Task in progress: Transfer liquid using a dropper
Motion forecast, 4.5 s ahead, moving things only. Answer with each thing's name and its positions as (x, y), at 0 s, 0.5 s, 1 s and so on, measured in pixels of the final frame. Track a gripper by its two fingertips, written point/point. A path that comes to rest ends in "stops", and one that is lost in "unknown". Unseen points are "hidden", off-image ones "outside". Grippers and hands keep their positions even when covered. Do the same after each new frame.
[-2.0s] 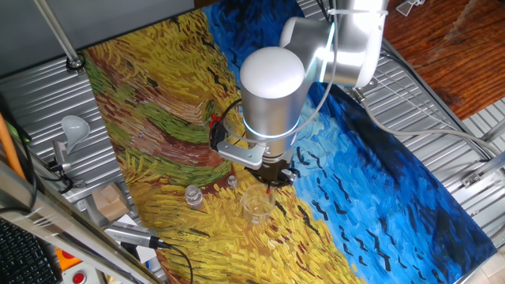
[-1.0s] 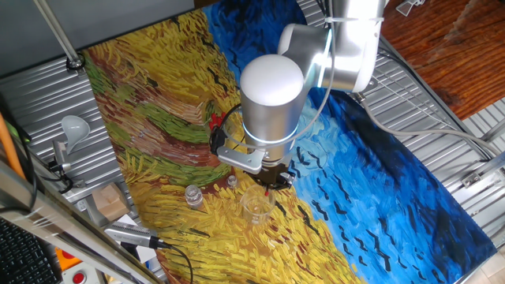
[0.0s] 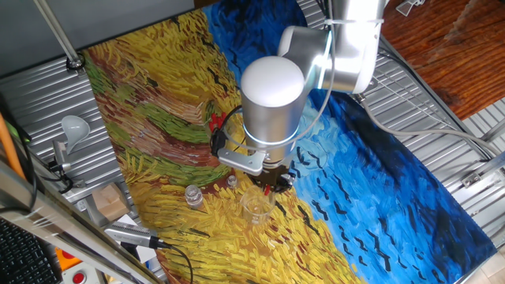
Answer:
gripper: (274, 192)/(267, 189) (273, 185)/(266, 182) (266, 171)/(265, 171) (266, 172)/(266, 172) (260, 163)/(260, 163) (248, 138)/(248, 138) (247, 135)/(247, 135) (236, 122)/(236, 122) (219, 100)/(219, 100) (218, 98)/(218, 98)

